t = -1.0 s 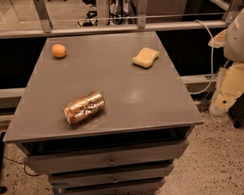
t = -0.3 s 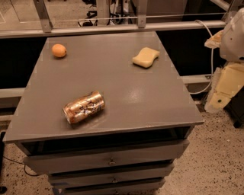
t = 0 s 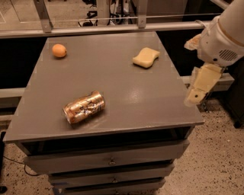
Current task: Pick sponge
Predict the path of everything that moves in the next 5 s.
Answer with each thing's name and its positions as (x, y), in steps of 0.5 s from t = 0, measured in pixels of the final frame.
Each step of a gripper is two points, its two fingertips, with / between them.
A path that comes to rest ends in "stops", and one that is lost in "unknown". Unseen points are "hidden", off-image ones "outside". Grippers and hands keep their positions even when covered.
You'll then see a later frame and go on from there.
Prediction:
robot gripper: (189, 104)/(186, 46) (167, 90)/(165, 40) (154, 76)/(154, 33) (149, 71)/(155, 34) (145, 65)/(156, 35) (142, 62)/(156, 36) (141, 66)/(156, 41) (140, 67)/(154, 46) (141, 65)/(148, 51) (141, 63)/(147, 51) (142, 60)/(146, 49)

